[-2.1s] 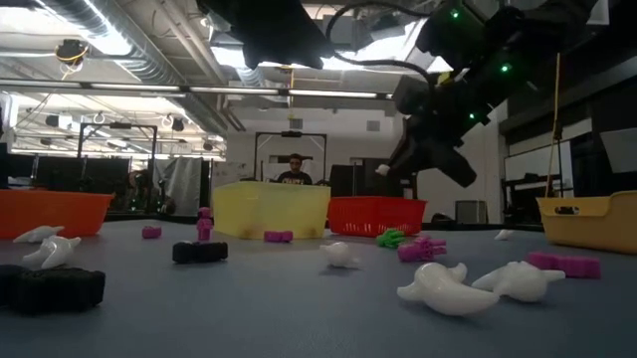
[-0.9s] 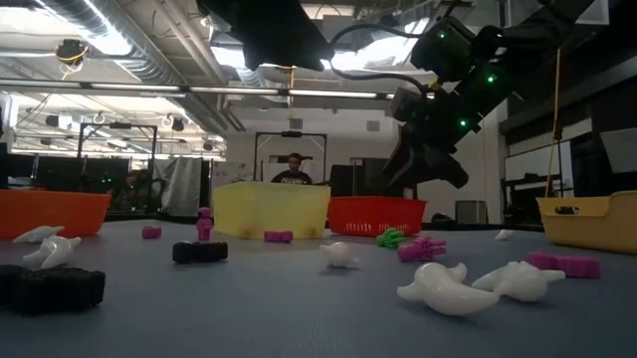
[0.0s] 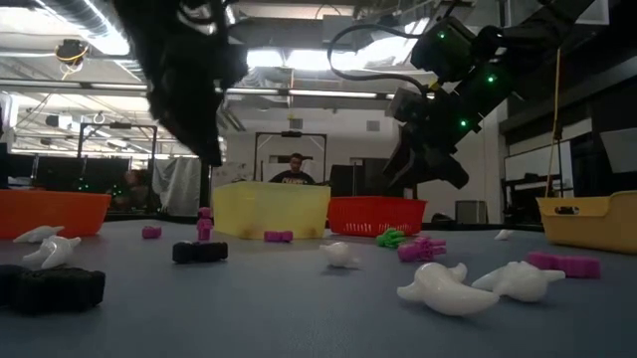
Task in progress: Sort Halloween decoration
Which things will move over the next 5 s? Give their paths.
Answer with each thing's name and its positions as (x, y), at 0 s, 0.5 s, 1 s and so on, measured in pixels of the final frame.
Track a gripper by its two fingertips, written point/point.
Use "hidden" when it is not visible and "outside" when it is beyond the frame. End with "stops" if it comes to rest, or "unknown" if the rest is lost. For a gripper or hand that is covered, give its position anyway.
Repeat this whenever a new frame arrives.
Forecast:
purple toy figure: (204, 224) (204, 224) (203, 224) (201, 224) (200, 223) (226, 182) (268, 128) (271, 132) hidden hidden hidden
robot's left gripper: (213, 168)/(219, 167) (208, 202)/(218, 200) (199, 219)/(209, 217) (199, 220)/(205, 219) (200, 222)/(200, 222) (224, 182)/(225, 181) (281, 106)/(282, 106) (266, 141)/(269, 140) (262, 145)/(270, 143) stops
robot's right gripper: (389, 183)/(384, 169) (389, 183)/(384, 169) (389, 183)/(384, 169) (389, 183)/(384, 169) (389, 183)/(384, 169) (389, 182)/(385, 168) (387, 149)/(382, 133) (394, 130)/(386, 118) (393, 109)/(378, 119) (405, 144)/(397, 157) (393, 158)/(394, 166)

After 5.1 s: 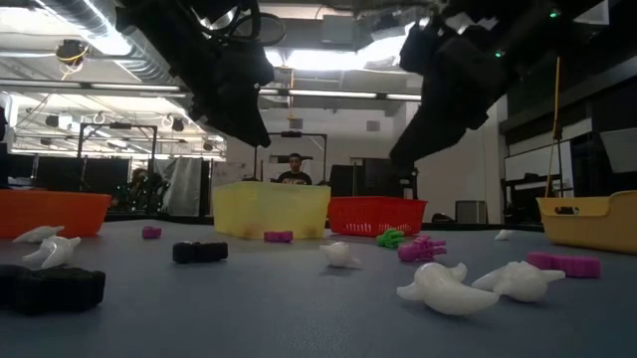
green toy figure: (390, 239) (390, 239) (390, 239) (385, 239) (375, 234) (312, 156) (270, 96) (259, 72) stops
robot's left gripper: (261, 145)/(270, 143) (262, 145)/(270, 143) (261, 146)/(270, 143) (261, 146)/(270, 143) (289, 120)/(293, 113) (279, 72)/(268, 57) (276, 68)/(267, 56) (266, 86)/(257, 77) (261, 87)/(257, 83) stops
robot's right gripper: (390, 153)/(392, 160) (379, 193)/(383, 190) (385, 242)/(392, 232) (388, 241)/(390, 238) (386, 238)/(387, 236) (313, 153)/(314, 153) (269, 74)/(270, 76) (268, 70)/(269, 72) (270, 73)/(271, 74) stops

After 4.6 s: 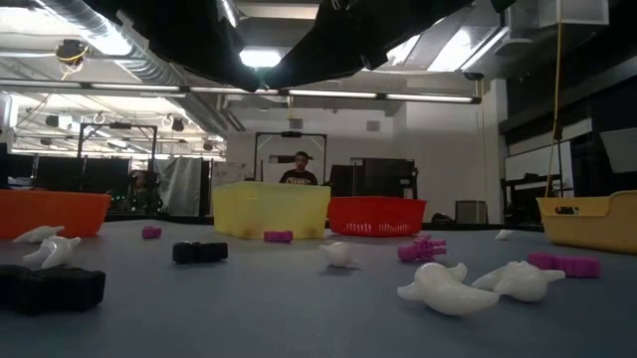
green toy figure: (260, 77) (256, 75) (134, 126) hidden hidden hidden hidden hidden hidden hidden hidden
white ghost figurine: (519, 281) (519, 281) (519, 281) (519, 281) (519, 281) (519, 281) (519, 281) (521, 282) (523, 283) (521, 283) (490, 277)
robot's left gripper: (260, 86)/(258, 85) (252, 83)/(250, 81) (134, 132)/(132, 131) (73, 153)/(71, 154) (84, 152)/(77, 154) (90, 152)/(84, 153) stops
robot's right gripper: (270, 74)/(271, 75) (269, 67)/(272, 73) (371, 75)/(342, 107) (455, 92)/(398, 123) (537, 103)/(448, 141) outside/(522, 188) (591, 289)/(465, 248) (584, 323)/(460, 273) (529, 307)/(468, 283) (510, 299)/(469, 283) (467, 247)/(432, 235)

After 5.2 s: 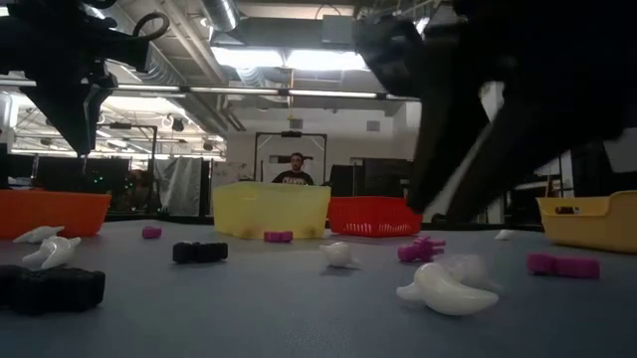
white ghost figurine: (464, 272) (462, 272) (462, 272) (460, 268) (450, 268) (432, 271) (424, 264) (415, 221) (395, 154) (388, 159) (385, 177)
robot's right gripper: (442, 211)/(413, 199) (456, 201)/(426, 191) (447, 206)/(408, 203) (461, 265)/(422, 254) (463, 284)/(427, 270) (449, 280)/(433, 273) (448, 279)/(433, 274) (434, 218)/(418, 216) (411, 149)/(401, 145) (394, 157)/(388, 153) (386, 172)/(385, 169)

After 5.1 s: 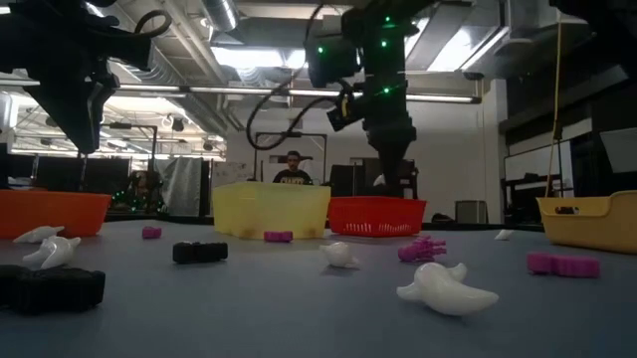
robot's left gripper: (96, 152)/(91, 153) (96, 152)/(91, 153) (110, 150)/(106, 150) (177, 106)/(170, 85) (116, 176)/(71, 163) (84, 236)/(31, 235) (92, 237)/(43, 237) (93, 239)/(45, 241) (82, 266)/(33, 274) (72, 268)/(41, 273) (59, 271)/(46, 273)
robot's right gripper: (389, 176)/(388, 174) (383, 181)/(383, 178) (382, 183)/(383, 176) (406, 155)/(403, 149) (428, 83)/(419, 79) (491, 126)/(477, 115) (484, 133)/(471, 125) (482, 128)/(465, 123) stops

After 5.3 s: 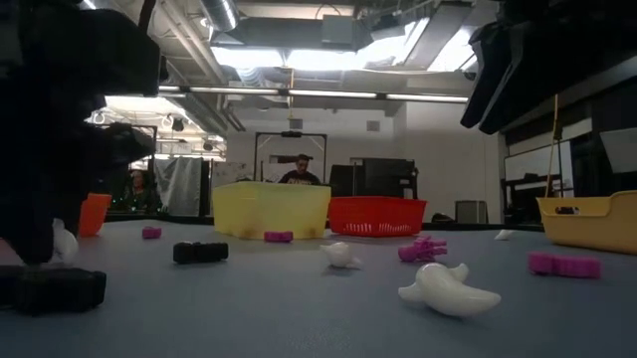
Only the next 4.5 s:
white ghost figurine: (58, 245) (223, 132) hidden hidden hidden hidden hidden hidden hidden hidden
robot's left gripper: (62, 257)/(48, 258) (228, 149)/(223, 147) (372, 83)/(374, 82) (369, 144)/(371, 144) (361, 170)/(367, 171) (359, 170)/(370, 171) (365, 150)/(375, 149) (347, 72)/(355, 66) (284, 61)/(283, 50) (201, 37)/(185, 10)
robot's right gripper: (480, 127)/(464, 122) (486, 131)/(468, 124) (508, 143)/(484, 133) (487, 129)/(463, 122) (446, 83)/(426, 90) (441, 79)/(422, 87) (428, 159)/(408, 153) (427, 255)/(406, 234) (420, 259)/(407, 247) (413, 253)/(409, 250)

